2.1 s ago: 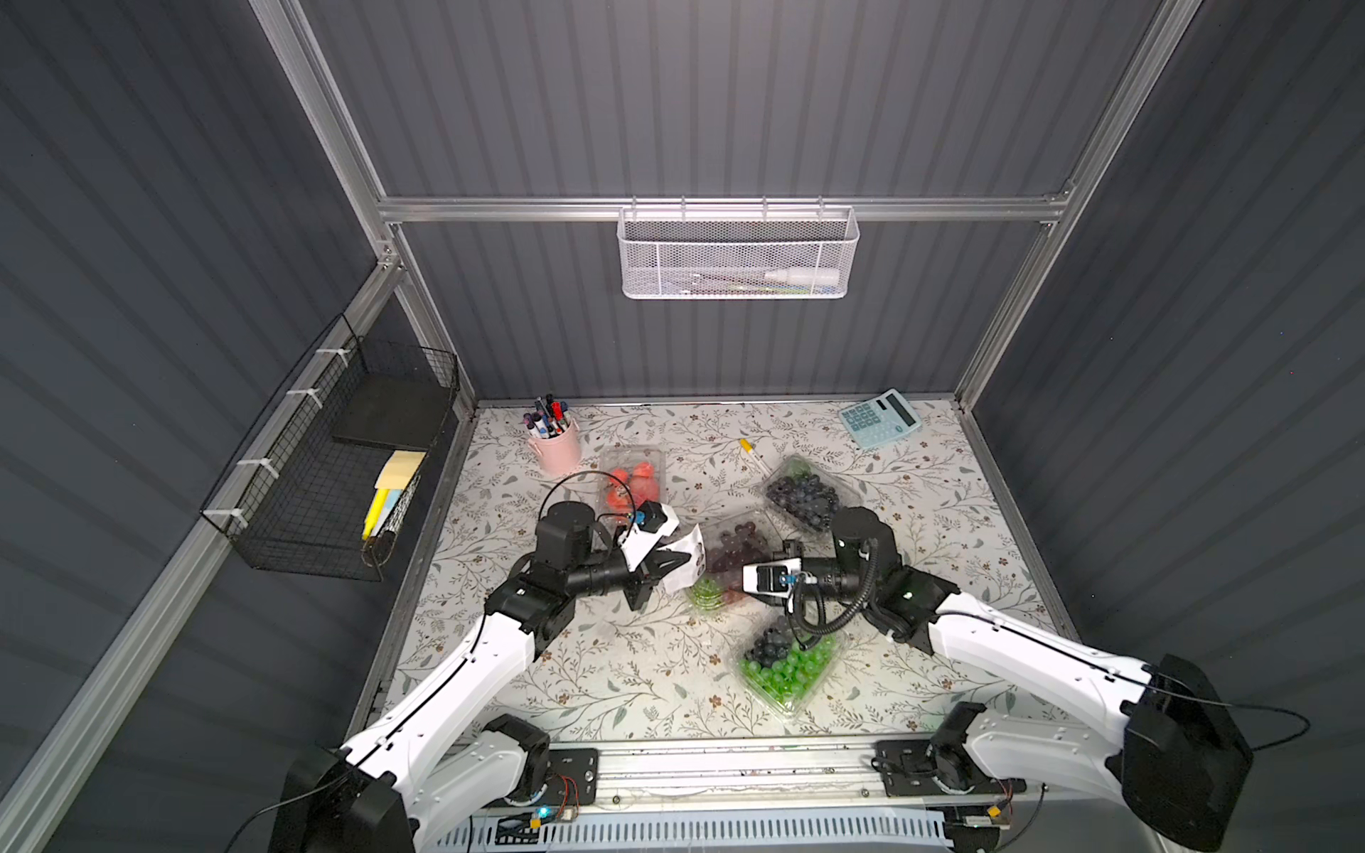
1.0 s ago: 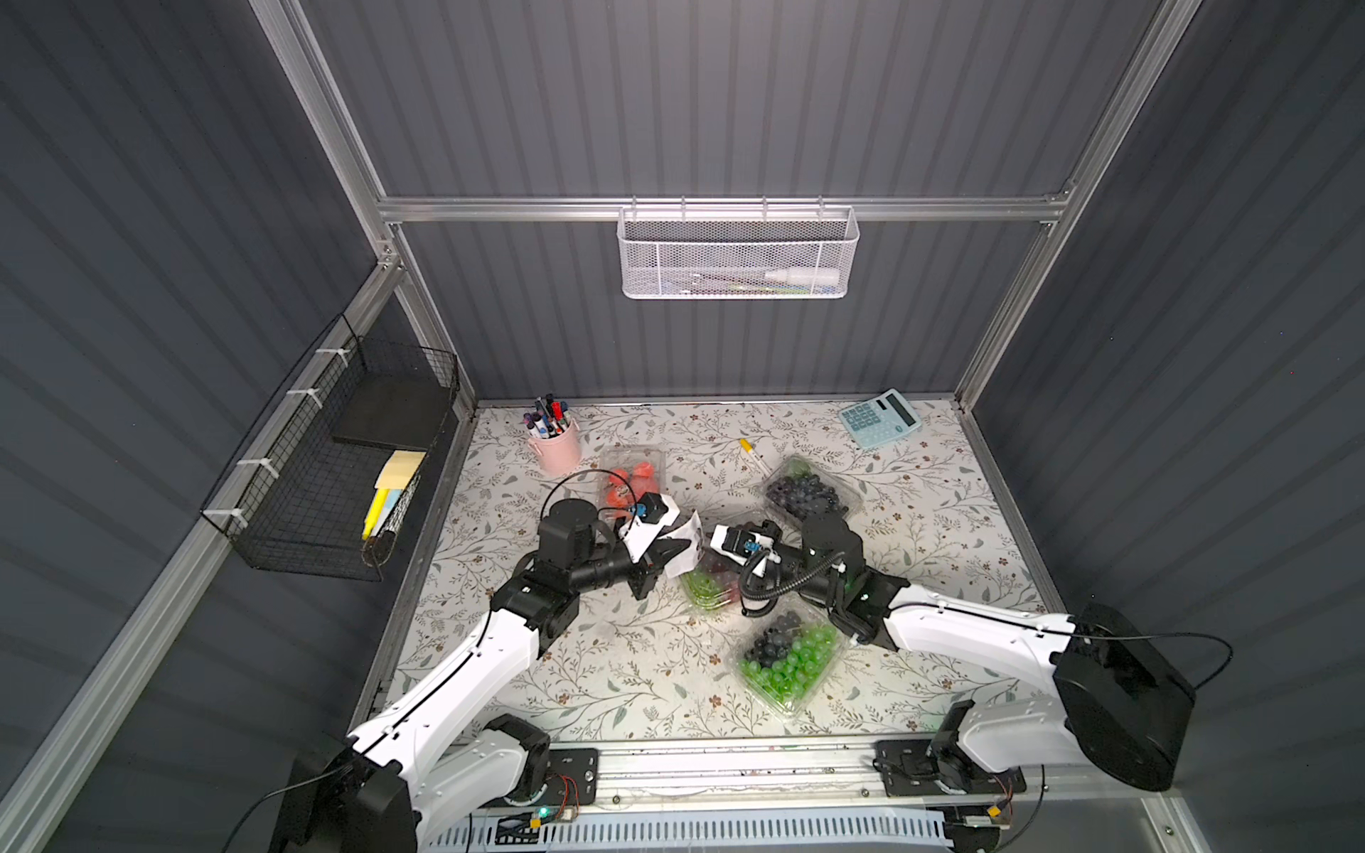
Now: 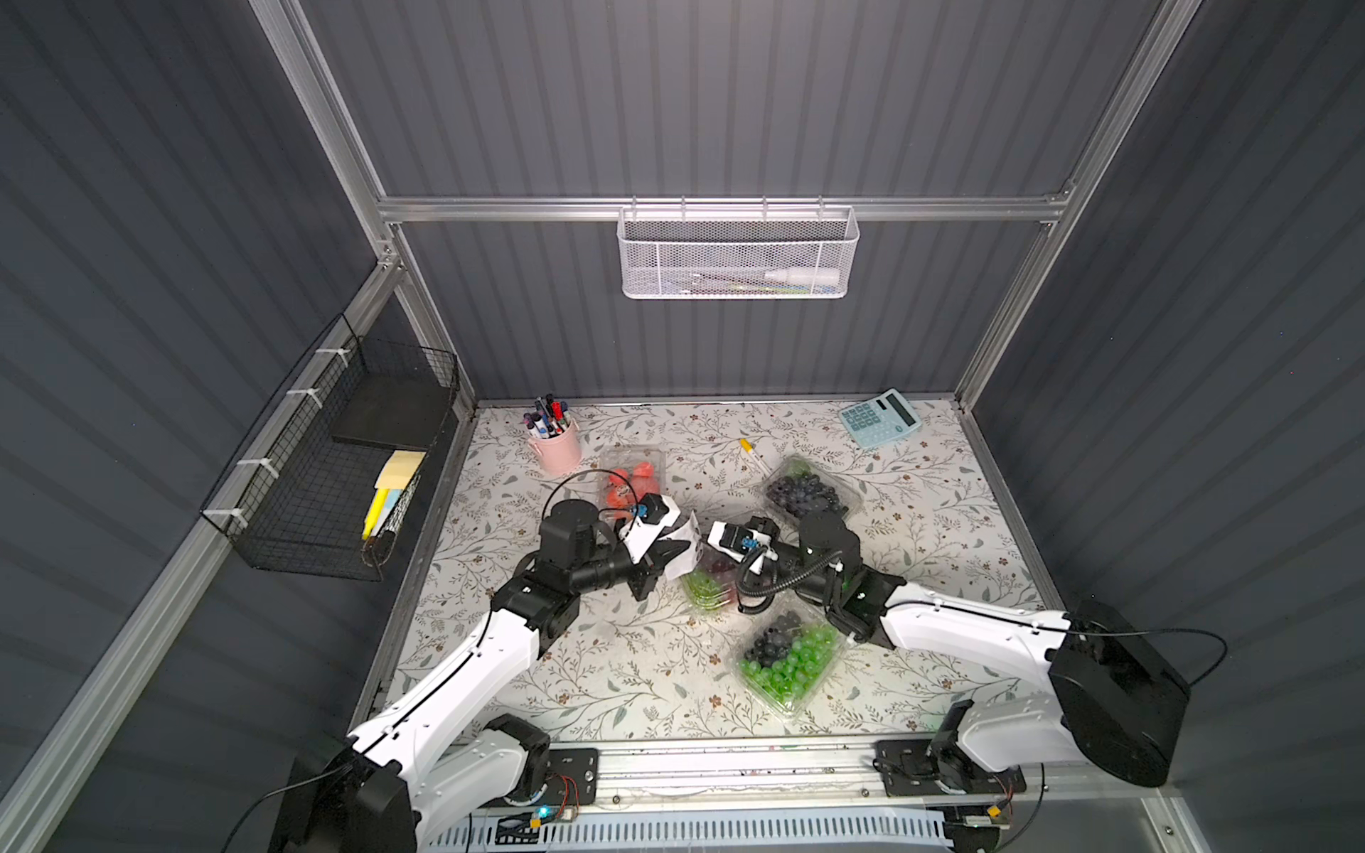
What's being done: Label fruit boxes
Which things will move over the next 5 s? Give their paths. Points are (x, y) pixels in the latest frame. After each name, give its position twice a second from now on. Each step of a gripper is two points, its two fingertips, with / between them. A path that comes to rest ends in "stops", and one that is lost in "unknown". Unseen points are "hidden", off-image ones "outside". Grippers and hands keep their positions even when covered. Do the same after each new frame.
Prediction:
white sticker sheet: (678, 546) (680, 548) (674, 548) (661, 535) (653, 534) (646, 534) (642, 533) (642, 533) (642, 533) (642, 533) (660, 543)
small round fruit sticker: (693, 557) (702, 557) (717, 559) (738, 565) (735, 563) (733, 562) (732, 561) (732, 561) (732, 561) (732, 561) hidden
robot's left gripper: (689, 543)/(689, 543) (688, 544)/(688, 544) (683, 543)/(683, 543) (672, 541)/(672, 541) (662, 537)/(662, 537) (653, 534)/(653, 534) stops
robot's right gripper: (703, 539)/(703, 539) (714, 529)/(714, 529) (727, 531)/(727, 531) (748, 545)/(748, 545) (745, 550)/(745, 550) (746, 554)/(746, 554) (748, 569)/(749, 563) (745, 559)/(745, 556) (741, 563)/(741, 562) stops

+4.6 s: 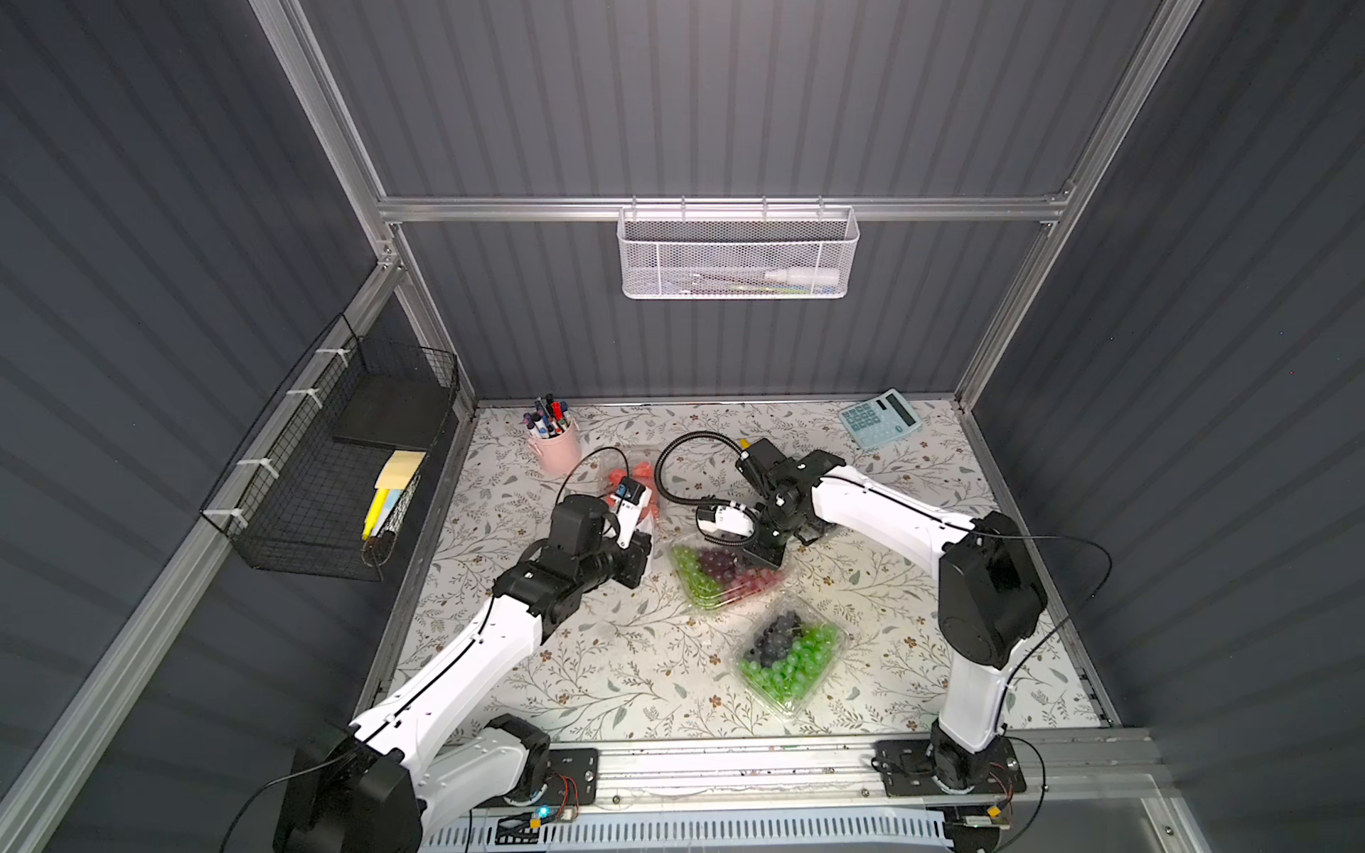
white sticker sheet: (642, 533) (665, 545) (687, 557) (703, 565) (707, 569) (708, 566) (707, 562) (706, 557) (706, 557) (697, 546) (688, 535)
small round fruit sticker: hidden hidden hidden (720, 571) (724, 580) (725, 584) (725, 583) (725, 584) (723, 584) (713, 561) (703, 537)
robot's left gripper: (649, 538)/(649, 538) (649, 538)/(649, 538) (684, 545)/(684, 545) (710, 564)/(710, 564) (711, 568)/(711, 568) (710, 565)/(711, 573) (712, 566)/(713, 575) (714, 571)/(714, 571) (714, 572)/(714, 572) (702, 548)/(702, 548) (698, 544)/(698, 544)
robot's right gripper: (740, 568)/(742, 561) (734, 563)/(737, 555) (745, 574)/(749, 550) (738, 592)/(736, 564) (728, 586)/(726, 576) (726, 577)/(726, 577) (725, 567)/(725, 567) (724, 571)/(724, 571) (718, 570)/(718, 569) (743, 552)/(745, 540) (718, 550)/(724, 538)

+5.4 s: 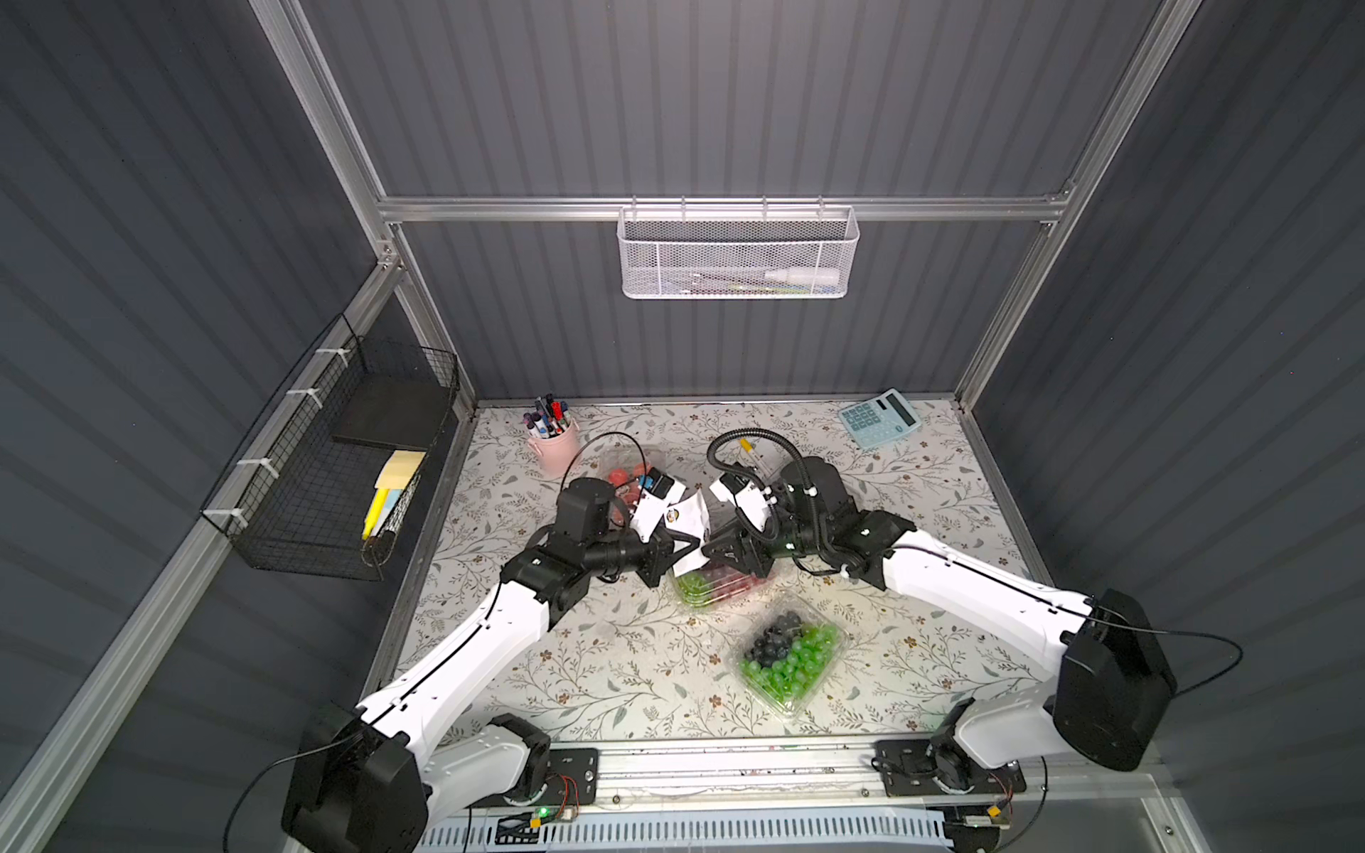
small round fruit sticker: (702, 537) (700, 537) (700, 537) (702, 537) (702, 537) (703, 536) (713, 530) (747, 516) (788, 499) (808, 493) (810, 498)
robot's right gripper: (704, 551)/(711, 540) (703, 541)/(706, 536) (712, 536)/(712, 536) (712, 539)/(718, 529) (702, 543)/(707, 536) (705, 534)/(705, 534) (717, 527)/(717, 527) (744, 520)/(744, 520) (798, 499)/(798, 499) (823, 500)/(823, 500) (805, 505)/(810, 504)

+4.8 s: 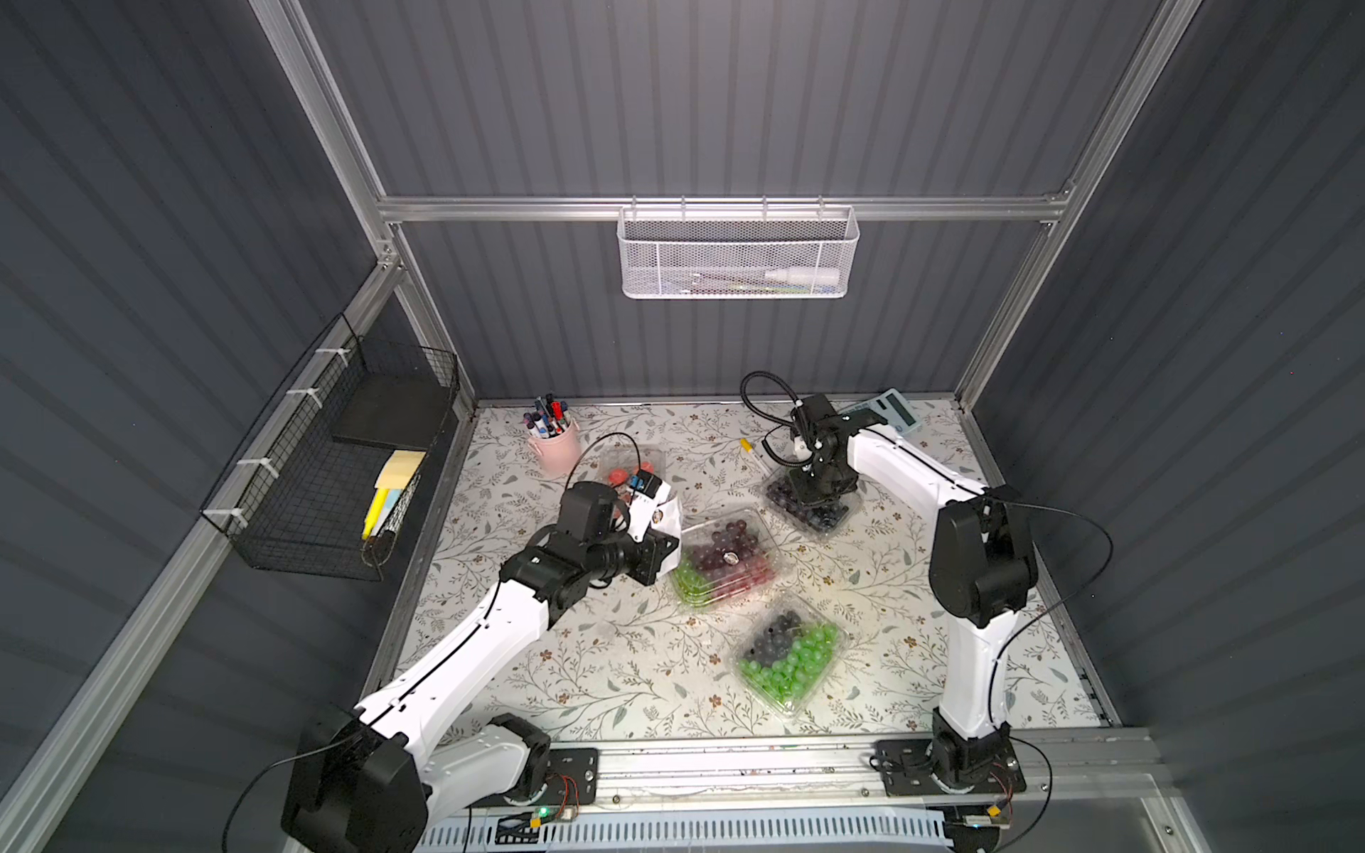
white sticker sheet: (665, 535) (665, 535) (665, 535) (667, 535) (678, 533) (702, 536) (707, 545) (711, 551) (712, 548) (711, 539) (710, 534)
robot's left gripper: (678, 542)/(678, 542) (678, 543)/(678, 543) (678, 542)/(678, 542) (678, 542)/(678, 542) (690, 538)/(690, 538) (714, 548)/(714, 548) (720, 563)/(720, 563) stops
robot's right gripper: (810, 503)/(811, 502) (806, 496)/(812, 495) (814, 503)/(814, 503) (810, 505)/(814, 505) (813, 498)/(821, 497) (791, 518)/(800, 509) (748, 579)/(744, 556) (734, 579)/(731, 571) (734, 575)/(734, 575) (732, 568)/(732, 568) (734, 569)/(731, 559)

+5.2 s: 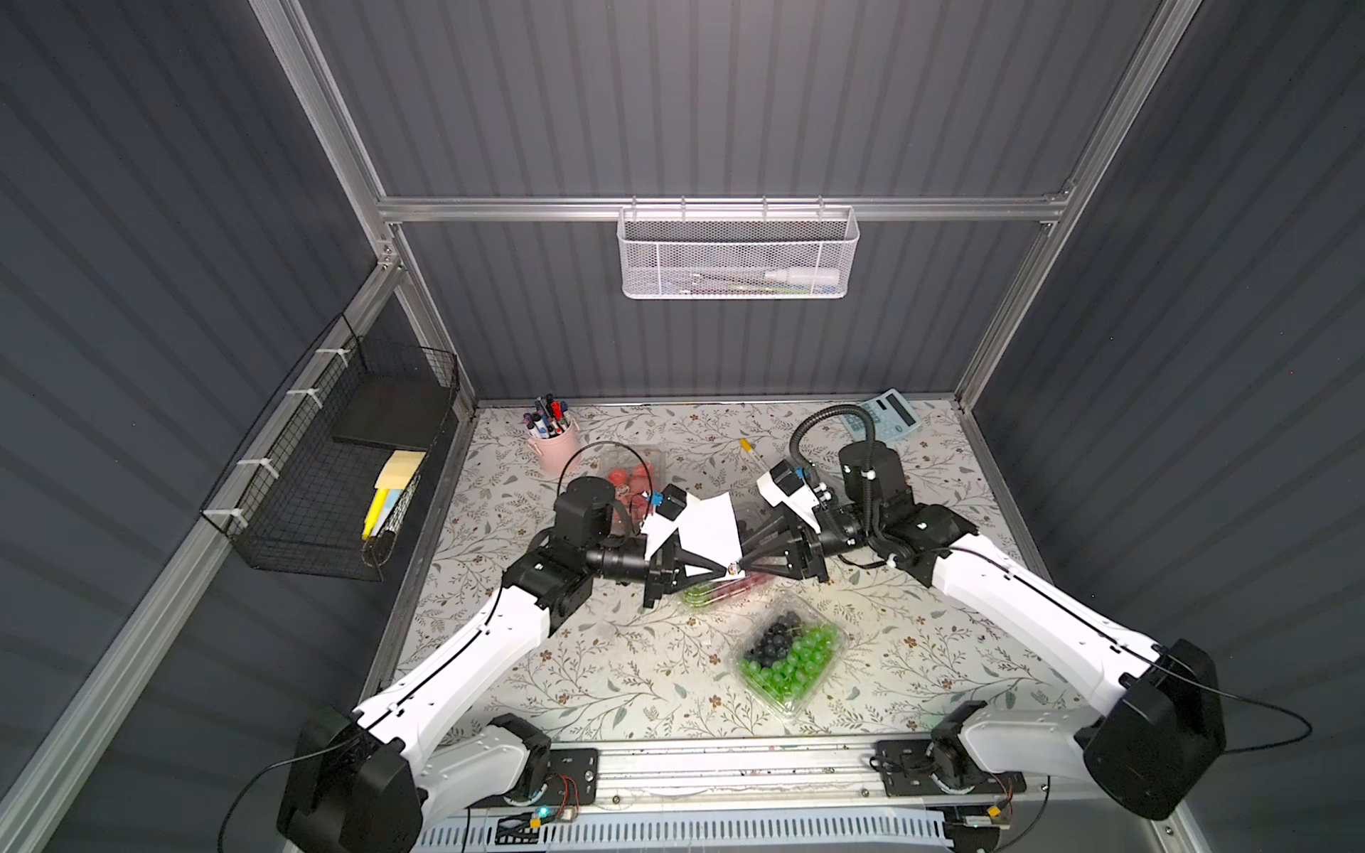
robot's left gripper: (725, 571)/(725, 571) (725, 571)/(725, 571) (727, 572)/(727, 572) (728, 572)/(728, 572) (726, 564)/(727, 571) (725, 565)/(726, 566) (728, 566)/(728, 566) (726, 556)/(726, 556) (711, 535)/(711, 535) stops
robot's right gripper: (740, 565)/(738, 554) (738, 567)/(736, 560) (737, 568)/(737, 568) (734, 569)/(734, 569) (740, 567)/(740, 567) (743, 566)/(743, 566) (738, 567)/(738, 567) (738, 562)/(737, 554) (744, 548)/(750, 540) (718, 549)/(727, 540) (714, 543)/(721, 538)

